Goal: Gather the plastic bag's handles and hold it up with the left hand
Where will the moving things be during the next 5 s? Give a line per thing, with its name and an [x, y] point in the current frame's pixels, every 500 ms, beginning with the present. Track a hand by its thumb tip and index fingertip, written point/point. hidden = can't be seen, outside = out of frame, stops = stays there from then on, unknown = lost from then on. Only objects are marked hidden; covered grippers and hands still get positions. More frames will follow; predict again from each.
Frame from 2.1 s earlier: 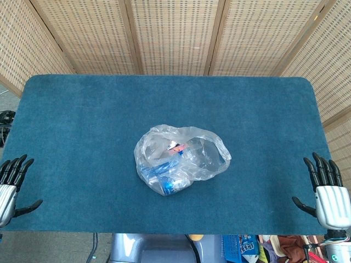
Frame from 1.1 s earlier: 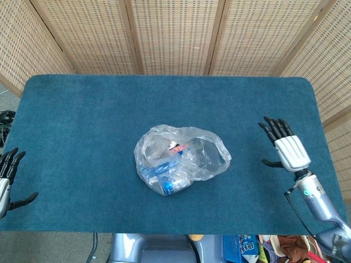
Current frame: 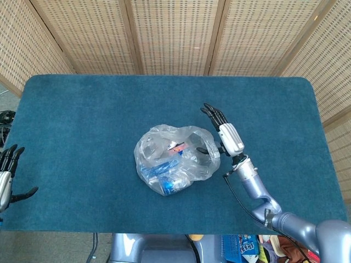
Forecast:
left robot hand: [38, 187]/[25, 147] [39, 188]/[26, 148] [53, 186]/[42, 145] [79, 187]/[73, 144] [107, 180]/[110, 142] [138, 174]/[147, 147] [149, 172]/[160, 145] [152, 174]/[165, 144] [152, 174]/[165, 142] [146, 172]/[160, 141] [145, 167]/[159, 139]
right robot hand: [197, 148]/[201, 108] [189, 147]/[197, 104] [200, 138]/[203, 104] [202, 139]/[204, 107] [203, 139]/[204, 107] [205, 137]/[206, 104] [207, 136]/[208, 104] [207, 138]/[208, 106] stops

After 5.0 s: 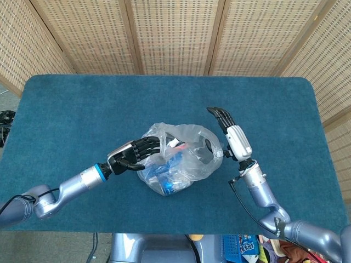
clear plastic bag with items: [178, 157] [178, 157] [177, 157] [176, 157] [176, 157] [177, 157] [176, 157] [173, 158] [171, 158] [169, 159] [168, 159]
left robot hand: [145, 167]/[159, 139] [144, 169]/[159, 141] [153, 164]/[164, 140] [158, 153]/[167, 135] [140, 152]/[148, 135] [153, 156]/[167, 136] [147, 165]/[167, 142] [153, 174]/[173, 147] [162, 180]/[181, 150] [174, 187]/[188, 151] [179, 188]/[191, 152]
right robot hand: [207, 140]/[207, 108] [207, 140]/[207, 108] [204, 142]/[203, 111] [205, 144]/[204, 112] [207, 143]/[207, 112] [206, 143]/[205, 113] [204, 141]/[202, 109] [195, 140]/[192, 106] [187, 143]/[183, 108] [180, 145]/[174, 110] [178, 147]/[171, 112]

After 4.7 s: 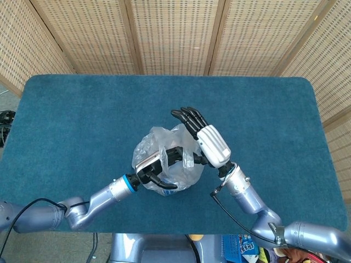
clear plastic bag with items: [168, 159] [168, 159] [167, 160] [167, 161] [167, 160] [168, 159] [169, 159] [168, 158] [166, 160] [162, 157] [158, 155]
left robot hand: [177, 187]/[190, 151] [180, 189]/[191, 152] [190, 186]/[199, 152] [199, 178]/[203, 145] [197, 177]/[203, 143] [195, 172]/[202, 138] [193, 172]/[203, 134] [187, 167]/[199, 127] [176, 163]/[191, 127] [158, 150]/[168, 123] [154, 137]/[148, 126]
right robot hand: [178, 147]/[171, 112] [178, 147]/[171, 112] [173, 148]/[166, 114] [172, 152]/[163, 118] [175, 151]/[167, 116] [190, 165]/[179, 123] [209, 161]/[210, 117] [239, 157]/[247, 116] [265, 169]/[270, 131] [275, 175]/[282, 137] [279, 178]/[288, 140]

